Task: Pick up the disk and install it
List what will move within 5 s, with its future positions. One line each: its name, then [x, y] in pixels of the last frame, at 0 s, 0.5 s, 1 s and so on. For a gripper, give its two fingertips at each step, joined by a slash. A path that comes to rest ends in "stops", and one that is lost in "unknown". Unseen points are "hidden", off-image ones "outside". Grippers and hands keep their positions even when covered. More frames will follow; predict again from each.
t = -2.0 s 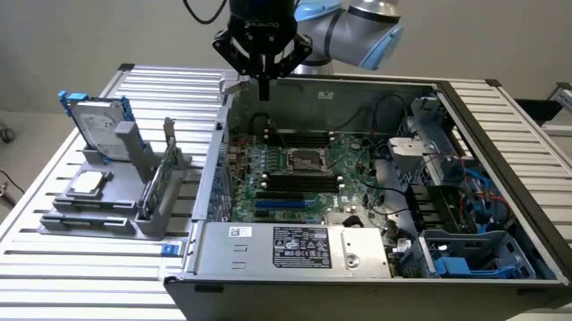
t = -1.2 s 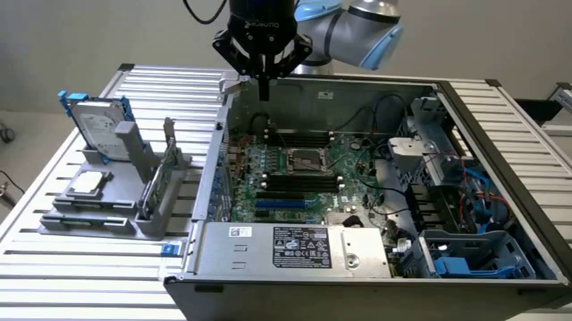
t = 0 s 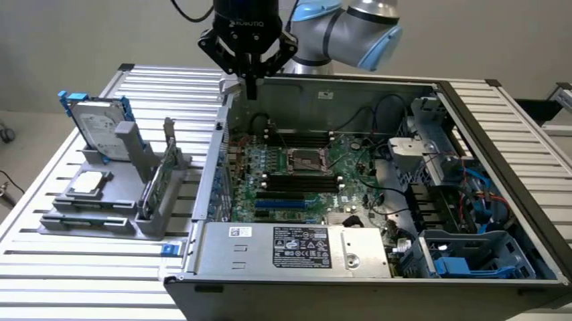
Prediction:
gripper: [251, 100]/[251, 100] [237, 99]/[236, 99] [222, 96]/[222, 96] [208, 93]/[208, 93] [195, 90]/[194, 90] [181, 87]/[180, 87] [167, 86]/[167, 86] [154, 86]/[153, 86] [140, 87]/[139, 87] [126, 88]/[125, 88] [112, 89]/[112, 89]

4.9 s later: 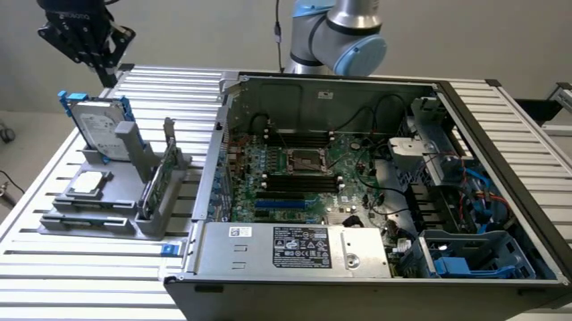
gripper: [115, 89]/[114, 89] [101, 89]/[101, 89] [89, 87]/[89, 87] [81, 85]/[81, 85] [79, 84]/[79, 84] stops

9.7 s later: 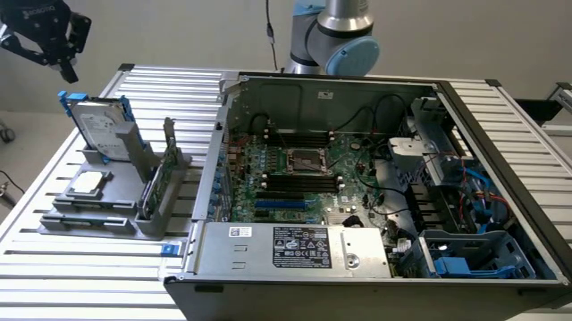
gripper: [74, 84]/[74, 84] [74, 84]/[73, 84] [74, 84]/[73, 84] [74, 85]/[73, 85] [75, 86]/[74, 86] [76, 88]/[76, 88] [77, 88]/[77, 89] [77, 89]/[77, 89] [74, 88]/[74, 88] [76, 87]/[73, 90] [79, 85]/[71, 96]

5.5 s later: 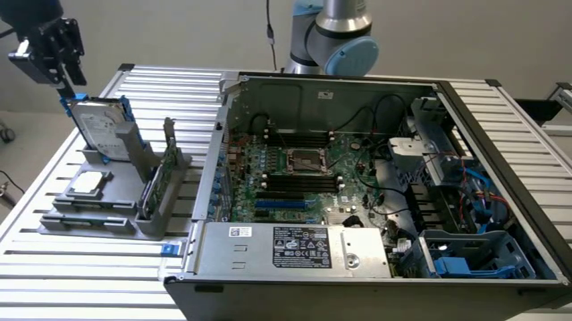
gripper: [82, 88]/[72, 100] [84, 92]/[75, 105] [86, 96]/[77, 109] [88, 100]/[79, 113] [90, 103]/[81, 117] [92, 107]/[83, 120] stops

